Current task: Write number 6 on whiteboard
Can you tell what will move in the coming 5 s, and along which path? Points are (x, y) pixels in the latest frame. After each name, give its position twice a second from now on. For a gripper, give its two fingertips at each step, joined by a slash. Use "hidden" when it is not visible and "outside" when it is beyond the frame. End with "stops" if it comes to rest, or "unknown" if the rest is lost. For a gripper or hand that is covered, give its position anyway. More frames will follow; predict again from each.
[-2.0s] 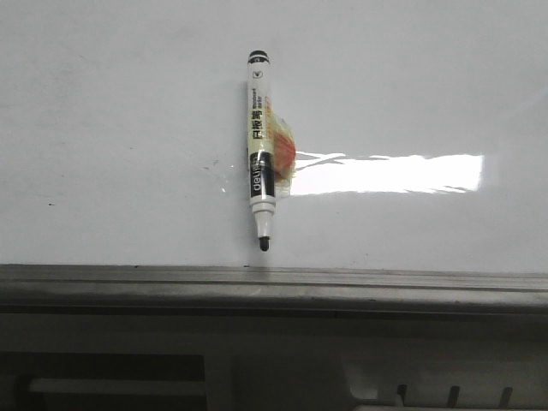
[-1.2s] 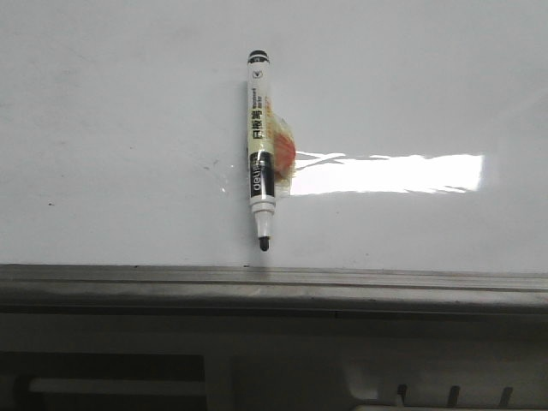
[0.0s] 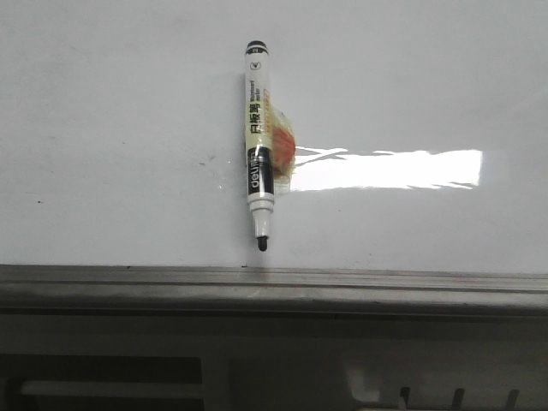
whiteboard marker with taped red magnet: (263, 143) (263, 143) (263, 143) (263, 143) (263, 143) (263, 143) (263, 143) (267, 133) (260, 128) (240, 155) (250, 179)
left gripper: outside outside (131, 116)/(81, 154) (225, 155)/(164, 184) (248, 148)/(187, 180) (268, 163)/(205, 194) (279, 206)/(241, 224) (259, 238)/(242, 234) (192, 266)/(189, 228) (142, 294)/(147, 239) (143, 313)/(151, 256)

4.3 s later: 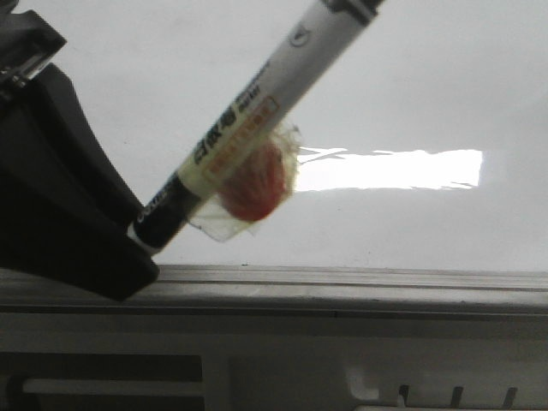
whiteboard marker with taped red magnet: (236, 146) (246, 169) (256, 193) (266, 211) (276, 209) (305, 164) (348, 90) (390, 16) (465, 13) (470, 63) (475, 154)
left gripper: (141, 286)/(146, 233) (143, 306)/(149, 249) (144, 325)/(153, 265) (146, 340)/(156, 278) (149, 339)/(158, 278) outside outside outside outside outside outside
right gripper: outside outside outside (263, 266)/(304, 227) (232, 250)/(264, 227) outside outside outside (472, 10)/(484, 7) (454, 57)/(467, 44) (460, 147)/(467, 126)

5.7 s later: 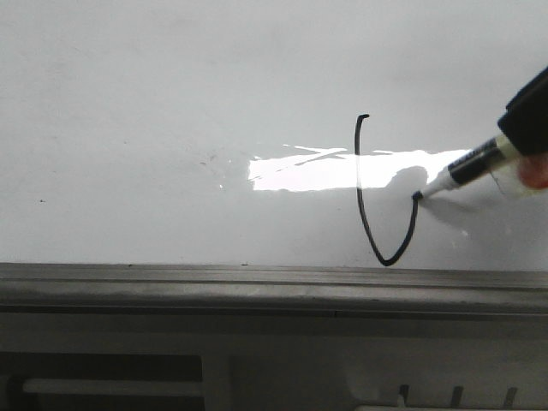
whiteboard marker with taped red magnet: (507, 151) (462, 146) hidden (479, 122) (393, 125) (355, 110) (334, 107) (241, 80) (205, 106) (212, 123) (210, 126)
left gripper: outside outside outside (111, 283)/(115, 193) (308, 325)/(280, 209) (330, 297)/(287, 205) (318, 277)/(277, 198) (260, 184)/(226, 159) (236, 178)/(205, 176) (242, 193)/(212, 191) (243, 194)/(216, 193)
right gripper: (510, 139)/(515, 120) (446, 143)/(452, 125) outside (479, 92)/(486, 73) (381, 107)/(395, 80) (336, 99)/(366, 76) (339, 104)/(377, 73) outside outside outside outside

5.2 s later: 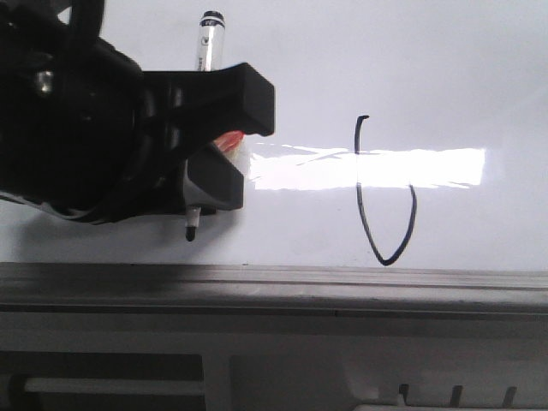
whiteboard marker with taped red magnet: (206, 126) (208, 146) stops
left gripper: (242, 193)/(216, 193) (264, 188)/(210, 197) (285, 162)/(178, 194) (223, 92)/(141, 129) (134, 45)/(100, 70) (63, 91)/(53, 107) outside outside outside outside outside

